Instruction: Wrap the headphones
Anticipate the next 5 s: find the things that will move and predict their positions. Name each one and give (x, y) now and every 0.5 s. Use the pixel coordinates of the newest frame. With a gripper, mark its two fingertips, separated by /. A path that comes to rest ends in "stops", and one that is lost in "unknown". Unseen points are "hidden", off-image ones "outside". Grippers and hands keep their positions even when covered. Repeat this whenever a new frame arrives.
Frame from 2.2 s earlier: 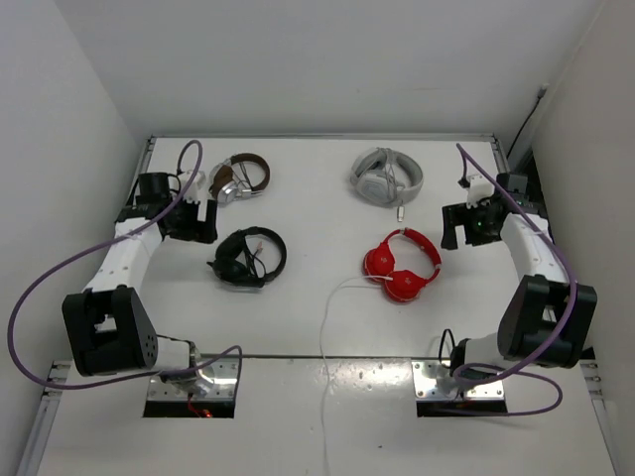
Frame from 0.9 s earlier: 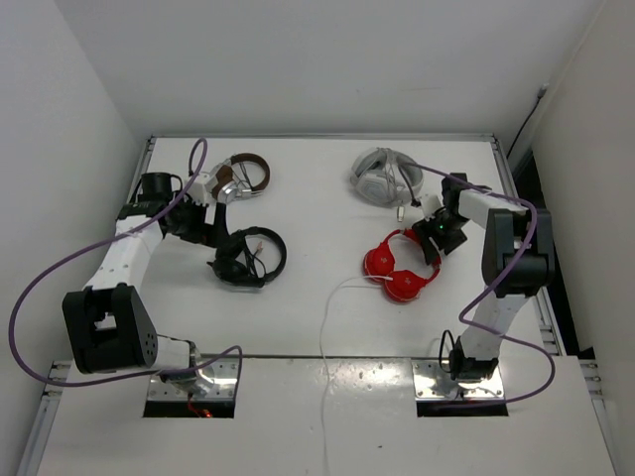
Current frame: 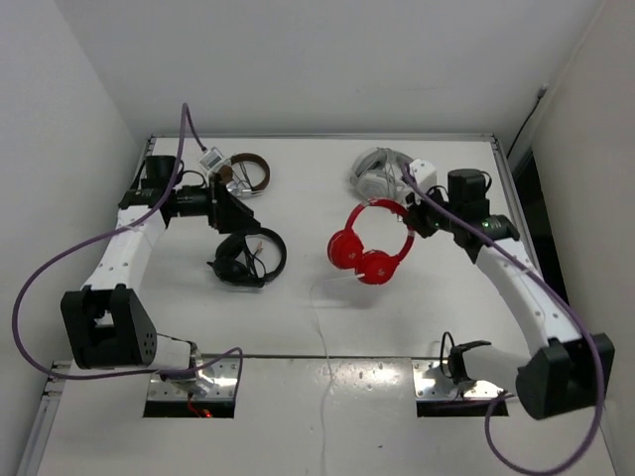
red headphones: (370, 244) (338, 269) (337, 272) (328, 272) (314, 269) (310, 259) (304, 251) (299, 247) (305, 245) (334, 256) (358, 261)
white headphone cable: (326, 358) (328, 366) (329, 372) (324, 374) (317, 373) (303, 363) (296, 360) (294, 359) (295, 359) (297, 362) (300, 363)
robot's left gripper: (255, 214)/(261, 224) (286, 216)/(282, 226) (295, 229)/(290, 239) (300, 234)/(293, 246) (304, 237)/(295, 251) (311, 249)/(304, 260) (310, 257)/(309, 258) (316, 266)/(316, 267) (325, 271)/(326, 273) (342, 300)/(342, 302) (363, 304)/(362, 306)
robot's right gripper: (405, 218)/(406, 217) (366, 235)/(367, 233) (358, 225)/(359, 223) (353, 240)/(354, 238) (341, 227)/(342, 225) (337, 218)/(338, 216) (328, 222)/(341, 201) (353, 224)/(374, 206) (383, 215)/(401, 218) (380, 210)/(400, 206) (403, 229)/(429, 223)

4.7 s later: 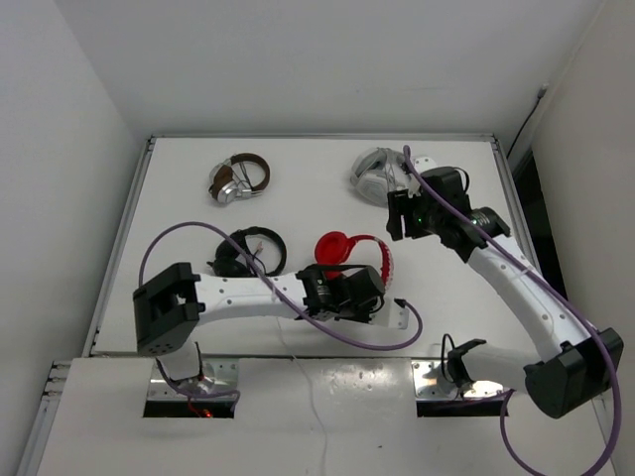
red headphones: (351, 263) (363, 259) (370, 257) (370, 258) (370, 258) (370, 258) (370, 258) (374, 250) (378, 226) (387, 208) (394, 201)
white headphone cable: (298, 363) (302, 364) (316, 366) (320, 368) (320, 369) (320, 369) (320, 369) (319, 368) (333, 362) (356, 353) (369, 347)
robot's left gripper: (357, 301)/(357, 303) (366, 300)/(365, 302) (382, 274)/(379, 294) (358, 206)/(366, 220) (271, 203)/(299, 226) (257, 206)/(287, 222) (255, 208)/(285, 222) (253, 232)/(277, 255) (287, 273)/(296, 301) (320, 303)/(332, 322) (342, 309)/(359, 318)
robot's right gripper: (391, 225)/(415, 219) (411, 231)/(443, 225) (442, 237)/(476, 241) (410, 247)/(438, 244) (399, 260)/(427, 259) (401, 268)/(424, 270) (401, 267)/(413, 269) (411, 261)/(413, 261) (420, 234)/(421, 234) (428, 225)/(429, 225) (430, 223)/(431, 224)

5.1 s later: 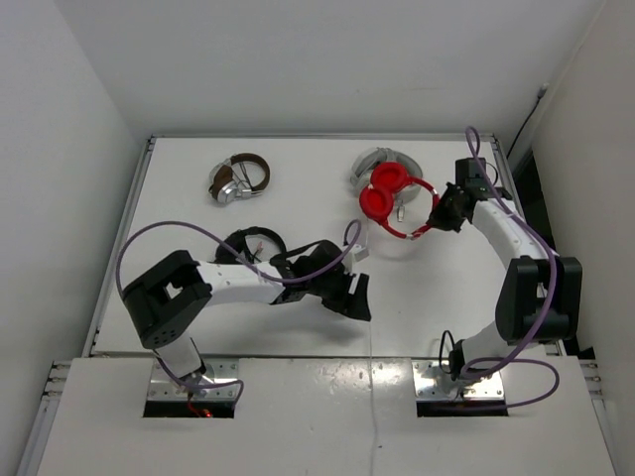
red headphones: (395, 200) (401, 199) (401, 198) (400, 197) (398, 197) (377, 205) (362, 218) (347, 228) (343, 245) (354, 249) (363, 242)
white headphone cable: (370, 346) (377, 345) (373, 344) (373, 344) (367, 341) (340, 346) (327, 342) (328, 334) (320, 321) (310, 303) (297, 330)
robot's left gripper: (353, 310)/(370, 318) (366, 318)/(383, 325) (365, 326)/(382, 333) (374, 334)/(384, 338) (371, 335)/(371, 335) (356, 267)/(356, 267) (346, 255)/(346, 255) (346, 248)/(346, 248) (333, 204)/(333, 204) (322, 196)/(322, 196) (306, 229)/(306, 229)
robot's right gripper: (430, 223)/(431, 224) (434, 225)/(436, 226) (432, 224)/(434, 225) (431, 222)/(433, 223) (434, 222)/(436, 223) (415, 217)/(416, 218) (398, 226)/(399, 226) (386, 225)/(387, 225) (387, 233)/(388, 232) (396, 230)/(398, 229) (408, 227)/(409, 227)

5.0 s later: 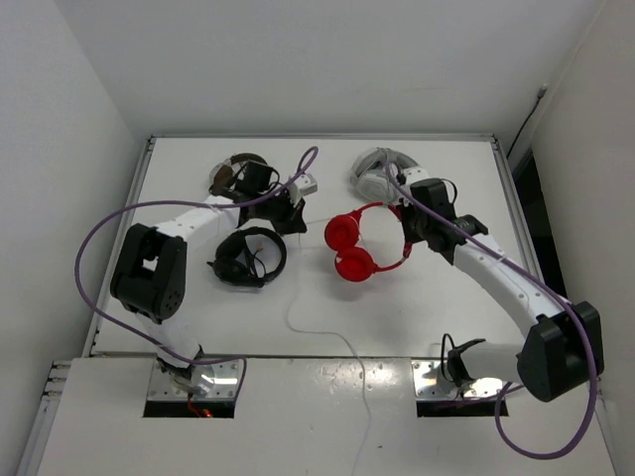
red headphones: (363, 242) (371, 237) (377, 233) (388, 216) (385, 194) (387, 183) (388, 181) (389, 180) (391, 177) (390, 178) (382, 195)
white headphone cable: (297, 330) (302, 332) (305, 331) (324, 327) (344, 326) (357, 308) (360, 303) (361, 301) (366, 297) (376, 293) (350, 266)
robot's left gripper: (306, 229)/(306, 229) (302, 251)/(307, 260) (292, 281)/(301, 294) (290, 298)/(304, 307) (331, 306)/(351, 317) (331, 319)/(351, 327) (365, 325)/(385, 335) (361, 335)/(378, 346) (365, 334)/(382, 344) (377, 341)/(377, 341) (370, 310)/(370, 310)
robot's right gripper: (408, 227)/(409, 227) (416, 235)/(417, 234) (422, 234)/(424, 235) (437, 230)/(439, 230) (430, 204)/(431, 205) (431, 196)/(433, 196) (434, 195)/(435, 196) (437, 193)/(438, 194) (435, 193)/(437, 193) (436, 193)/(438, 193) (427, 203)/(429, 203)

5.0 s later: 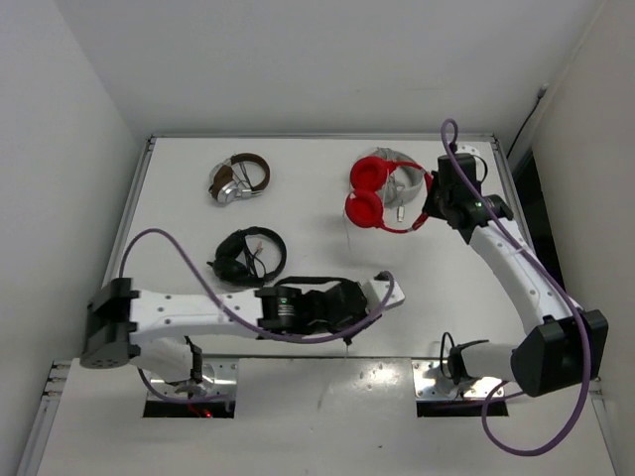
red headphones: (383, 194) (362, 207) (361, 229) (358, 240) (356, 235) (378, 222) (391, 216) (391, 249) (399, 247) (400, 244) (404, 241)
white headphone cable: (350, 268) (353, 241) (346, 217) (340, 203) (319, 197) (335, 203) (348, 221) (351, 252) (348, 255) (343, 250) (348, 246)
robot's left gripper: (371, 320)/(371, 320) (346, 245)/(346, 245) (336, 190)/(336, 190) (310, 157)/(310, 157) (266, 151)/(266, 151) (274, 187)/(274, 187) (322, 251)/(322, 251) (327, 308)/(327, 308) (330, 302)/(331, 308) (308, 296)/(310, 306) (302, 301)/(304, 311)
robot's right gripper: (430, 203)/(432, 203) (409, 206)/(411, 206) (406, 222)/(408, 222) (404, 229)/(405, 229) (404, 226)/(406, 226) (424, 220)/(425, 220) (433, 218)/(434, 218) (433, 252)/(435, 252) (443, 252)/(444, 252) (442, 249)/(444, 249) (448, 248)/(449, 248)

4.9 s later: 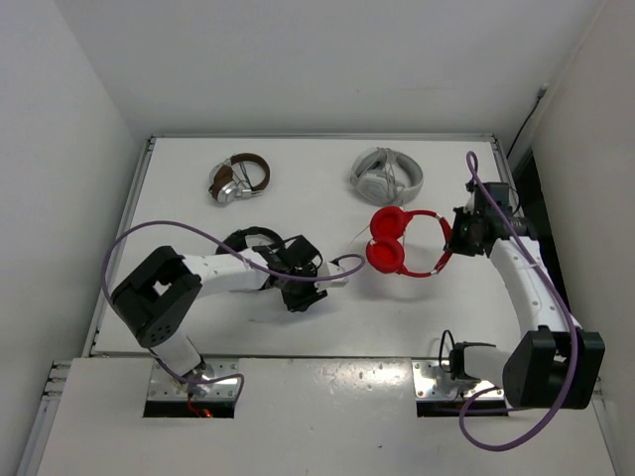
red headphones: (404, 241) (404, 241) (390, 226) (384, 222) (376, 231) (366, 228) (372, 235) (375, 237) (373, 237) (369, 231) (364, 229)
white headphone cable: (348, 246) (348, 244) (358, 243) (369, 234) (370, 236) (366, 225) (371, 234) (374, 237) (375, 237) (371, 232) (365, 230)
robot's left gripper: (303, 301)/(305, 310) (295, 304)/(296, 307) (319, 292)/(319, 292) (365, 274)/(365, 274) (358, 232)/(358, 232) (362, 202)/(362, 202) (359, 218)/(359, 218) (366, 226)/(366, 226) (374, 225)/(374, 225) (362, 204)/(362, 204) (357, 195)/(357, 195)
robot's right gripper: (447, 248)/(449, 248) (448, 248)/(449, 249) (438, 240)/(440, 241) (425, 231)/(426, 231) (422, 232)/(424, 233) (412, 230)/(413, 230) (417, 233)/(419, 232) (420, 232)/(422, 232) (419, 233)/(421, 233) (416, 229)/(417, 229) (410, 226)/(412, 226)

